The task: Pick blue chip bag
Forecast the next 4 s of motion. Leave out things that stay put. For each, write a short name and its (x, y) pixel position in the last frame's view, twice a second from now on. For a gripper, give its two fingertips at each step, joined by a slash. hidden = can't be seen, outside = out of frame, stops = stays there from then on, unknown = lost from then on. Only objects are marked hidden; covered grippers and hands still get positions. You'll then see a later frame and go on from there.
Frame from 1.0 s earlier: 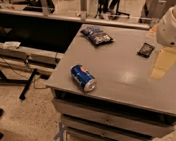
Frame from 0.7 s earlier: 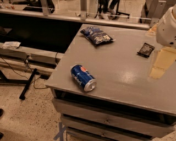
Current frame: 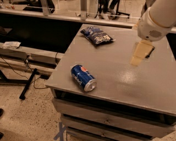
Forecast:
blue chip bag: (97, 36) (97, 36) (97, 36) (97, 36) (97, 36) (97, 35) (96, 34) (95, 32) (95, 29)
robot gripper with yellow fingers: (133, 67)/(132, 29) (124, 59)/(128, 26) (113, 53)/(121, 24) (99, 47)/(112, 23) (93, 44)/(106, 24) (90, 43)/(102, 25) (90, 39)/(100, 26) (93, 35)/(98, 27) (95, 31)/(97, 28)

